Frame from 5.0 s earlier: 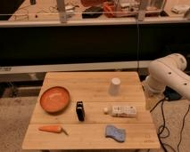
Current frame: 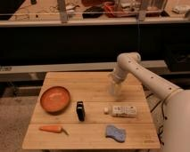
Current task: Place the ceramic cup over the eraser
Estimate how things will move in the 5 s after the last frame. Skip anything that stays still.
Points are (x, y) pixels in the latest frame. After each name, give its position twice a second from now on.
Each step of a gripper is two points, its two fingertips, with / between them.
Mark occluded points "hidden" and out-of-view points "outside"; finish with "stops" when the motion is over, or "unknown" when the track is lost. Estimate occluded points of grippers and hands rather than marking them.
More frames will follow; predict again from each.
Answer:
robot's right gripper: (113, 95)/(107, 79) (112, 95)/(106, 80) (112, 95)/(105, 80) (111, 94)/(104, 81) (111, 94)/(105, 80) (113, 93)/(107, 79) (116, 92)/(110, 78) (120, 93)/(110, 79) (122, 92)/(109, 79) (121, 89)/(108, 78) (120, 90)/(106, 80)

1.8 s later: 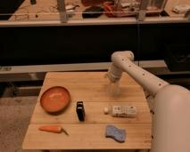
robot's right gripper: (110, 94)/(103, 80) (112, 94)/(106, 79) (115, 93)/(109, 78) (118, 93)/(111, 78) (121, 93)/(110, 80) (122, 90)/(109, 78) (120, 90)/(107, 79) (120, 91)/(106, 81) (119, 92)/(105, 83) stops

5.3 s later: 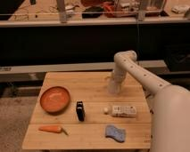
white ceramic cup: (114, 85) (114, 85) (114, 86) (114, 86) (114, 86) (115, 87) (114, 87) (110, 88) (106, 89) (102, 90) (98, 90)
robot's right gripper: (120, 92)/(106, 83) (120, 91)/(106, 82) (118, 90)/(107, 83) (116, 89)/(109, 85) (113, 87)/(112, 86) (113, 87)/(112, 86) (113, 87)/(112, 86) (112, 86)/(111, 85) (107, 84)/(106, 84) (104, 85)/(102, 84) (101, 85)/(100, 85)

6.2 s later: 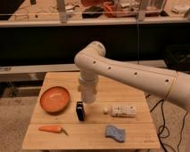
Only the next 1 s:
white ceramic cup: (89, 92) (92, 87) (90, 87)
robot's right gripper: (87, 93)/(85, 93) (90, 88)/(89, 88) (89, 88)/(87, 88)

